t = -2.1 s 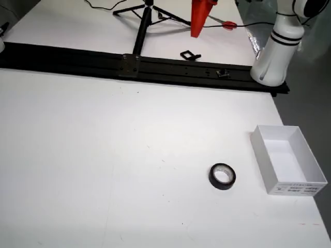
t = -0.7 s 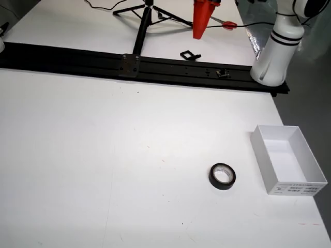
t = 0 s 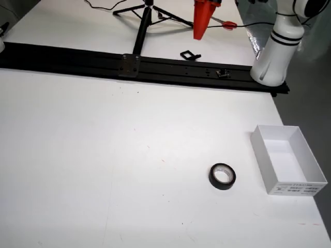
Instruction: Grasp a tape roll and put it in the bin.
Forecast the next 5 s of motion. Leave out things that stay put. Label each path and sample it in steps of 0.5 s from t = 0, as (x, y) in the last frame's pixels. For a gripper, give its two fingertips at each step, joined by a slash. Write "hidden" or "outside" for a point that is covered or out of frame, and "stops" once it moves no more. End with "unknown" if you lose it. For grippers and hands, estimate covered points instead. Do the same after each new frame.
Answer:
black tape roll: (222, 176) (222, 176) (222, 176) (222, 176) (222, 176) (222, 176) (223, 177) (225, 178) (226, 179) (233, 159) (286, 125)
gripper: (200, 33)/(200, 33) (203, 37)/(201, 34) (213, 67)/(204, 59) (205, 125)/(192, 110) (240, 164)/(221, 143) (246, 171)/(228, 150) (238, 172)/(223, 152) (230, 170)/(221, 158) (224, 163)/(224, 163) (226, 147)/(226, 147) (277, 110)/(277, 109)

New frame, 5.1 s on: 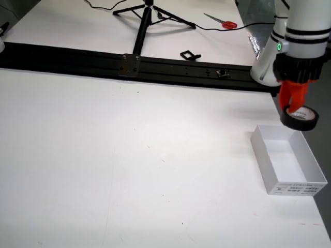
black tape roll: (299, 118) (328, 102) (290, 138) (287, 148) (284, 158) (282, 167) stops
gripper: (289, 104)/(288, 104) (318, 89)/(318, 89) (328, 88)/(311, 82) (302, 88)/(302, 88) (234, 90)/(234, 90) (174, 71)/(174, 71) (161, 50)/(161, 50) (152, 38)/(152, 38) (147, 31)/(147, 31) (152, 36)/(152, 36) (149, 33)/(149, 33)

